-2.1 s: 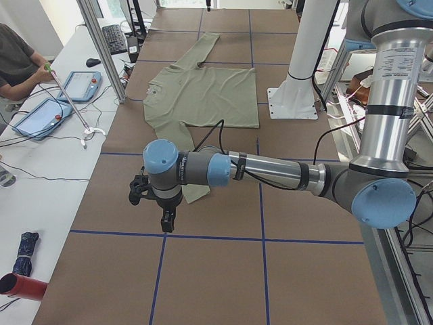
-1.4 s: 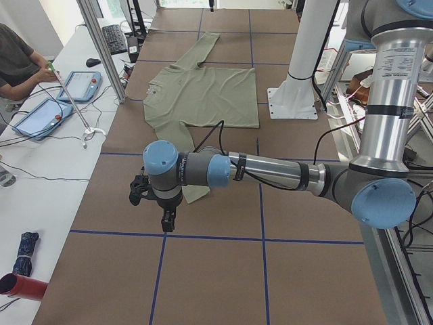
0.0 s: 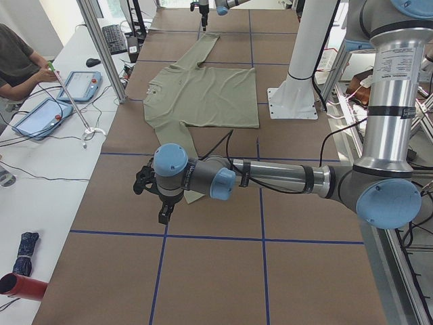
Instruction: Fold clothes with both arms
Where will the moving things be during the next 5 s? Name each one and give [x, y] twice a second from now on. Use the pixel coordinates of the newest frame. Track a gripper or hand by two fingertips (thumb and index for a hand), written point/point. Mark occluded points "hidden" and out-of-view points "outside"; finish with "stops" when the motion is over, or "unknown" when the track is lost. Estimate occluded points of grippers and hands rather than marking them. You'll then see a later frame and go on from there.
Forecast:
hand on the left: [53, 70]/[58, 75] [53, 70]/[58, 75] [53, 70]/[58, 75] [53, 70]/[58, 75] [53, 70]/[58, 75] [53, 70]/[58, 75] [53, 70]/[58, 75] [53, 70]/[58, 75] [53, 70]/[58, 75] [53, 70]/[58, 75] [45, 66]/[49, 70]
robot's left gripper: [167, 219]/[176, 196] [167, 218]/[176, 196] [166, 218]/[176, 195] [166, 216]/[176, 194] [167, 213]/[176, 191] [167, 209]/[176, 187] [166, 206]/[176, 184] [166, 205]/[176, 183] [170, 200]/[180, 178] [180, 193]/[184, 173] [178, 200]/[180, 183]
robot's right gripper: [205, 32]/[207, 26] [208, 36]/[209, 31] [208, 37]/[209, 34] [207, 35]/[207, 35] [206, 32]/[206, 32] [201, 38]/[201, 38] [189, 69]/[189, 69] [182, 100]/[182, 100] [179, 115]/[183, 112] [179, 105]/[187, 101] [189, 77]/[197, 74]

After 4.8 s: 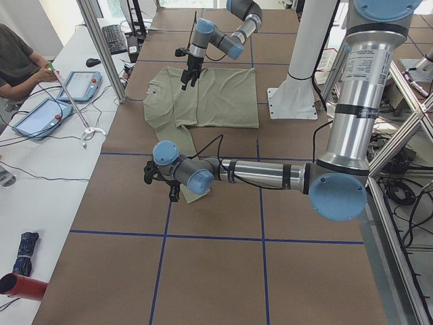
hand on the left: [53, 70]/[58, 75] [33, 59]/[37, 62] [13, 49]/[17, 49] [2, 43]/[5, 42] [1, 43]/[4, 41] [1, 43]/[4, 41] [1, 43]/[4, 42] [1, 43]/[4, 42] [2, 43]/[5, 43] [15, 47]/[19, 49] [28, 53]/[32, 56]
robot's left gripper: [178, 198]/[181, 179] [181, 203]/[183, 187] [186, 203]/[187, 189] [189, 202]/[190, 191] [190, 202]/[191, 192] [188, 205]/[189, 195] [188, 204]/[189, 195] [188, 201]/[188, 197] [187, 197]/[187, 195] [186, 200]/[187, 191] [187, 204]/[188, 194]
robot's right gripper: [183, 91]/[192, 88] [196, 60]/[203, 59] [199, 55]/[206, 53] stops

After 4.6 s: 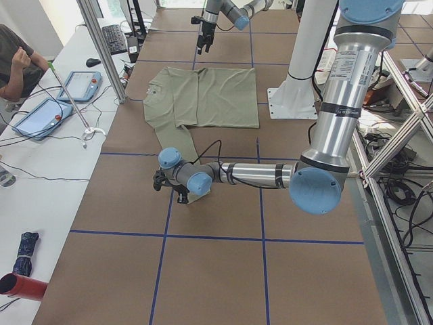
olive green long-sleeve shirt: [196, 106] [196, 106] [196, 106] [196, 106] [196, 106] [196, 105] [196, 103] [198, 100] stops
hand on the left: [20, 48]/[24, 51] [31, 55]/[36, 58] [42, 62]/[47, 66] [51, 67]/[56, 72] stops
robot's left gripper: [187, 202]/[188, 192] [187, 205]/[188, 194] [187, 207]/[189, 195] [188, 206]/[189, 196] [189, 198]/[189, 197] [187, 156]/[187, 155] [186, 103]/[186, 102] [181, 69]/[181, 69] [186, 65]/[184, 60] [192, 71]/[189, 59] [201, 79]/[199, 67]
robot's right gripper: [199, 55]/[206, 53] [199, 55]/[206, 53] [199, 55]/[206, 53] [200, 55]/[207, 53] [200, 56]/[207, 53] [198, 50]/[205, 48] [196, 33]/[202, 30] [198, 27]/[203, 24] [199, 27]/[204, 24] [202, 38]/[207, 35] [219, 61]/[225, 58]

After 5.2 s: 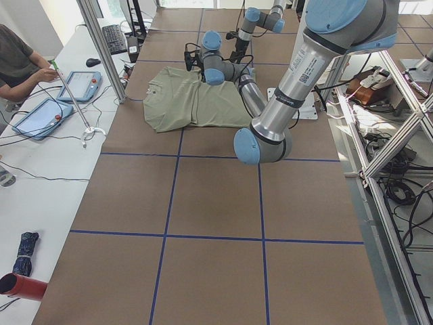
robot's left gripper: [203, 81]/[201, 68] [203, 83]/[201, 70] [204, 84]/[202, 71] [204, 84]/[202, 72] [204, 87]/[202, 74] [208, 89]/[205, 77] [236, 111]/[232, 100] [251, 122]/[247, 112] [257, 127]/[254, 119] [257, 129]/[255, 124] [257, 123]/[257, 123]
robot's right gripper: [230, 68]/[236, 65] [245, 72]/[251, 68] [250, 70]/[255, 66] [251, 70]/[255, 67] stops

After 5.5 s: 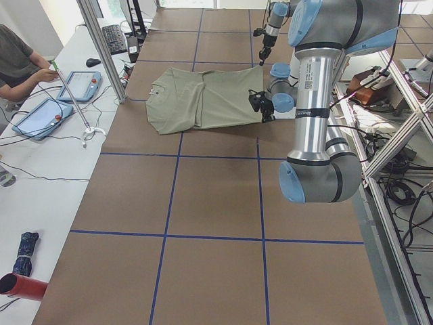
olive green long-sleeve shirt: [203, 98] [201, 100] [199, 102] [196, 103] [191, 103] stops
robot's left gripper: [263, 122]/[263, 122] [273, 115]/[272, 114] [249, 99]/[249, 99] [204, 101]/[204, 101] [169, 112]/[169, 111] [156, 119]/[156, 119] [155, 125]/[155, 121] [155, 121]/[156, 114] stops
robot's right gripper: [260, 66]/[260, 66] [270, 61]/[271, 61] [254, 52]/[254, 52] [217, 60]/[217, 60] [190, 59]/[190, 59] [179, 65]/[179, 65] [176, 68]/[176, 68] [183, 70]/[186, 66] [203, 74]/[209, 71] [210, 75]/[216, 72] [216, 74]/[222, 71]

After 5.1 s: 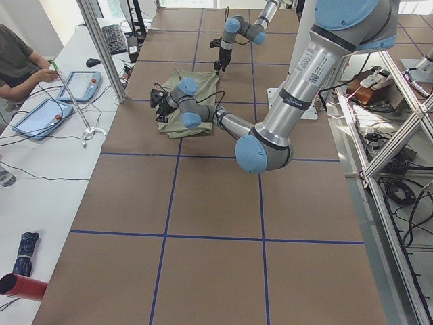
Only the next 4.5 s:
robot's right gripper: [217, 75]/[223, 72] [220, 75]/[223, 73] [223, 72]/[223, 72] [222, 73]/[224, 72] [220, 74]/[225, 72] [219, 74]/[222, 72] [217, 73]/[220, 72] [216, 73]/[220, 71] [217, 72]/[217, 72] [230, 72]/[230, 71]

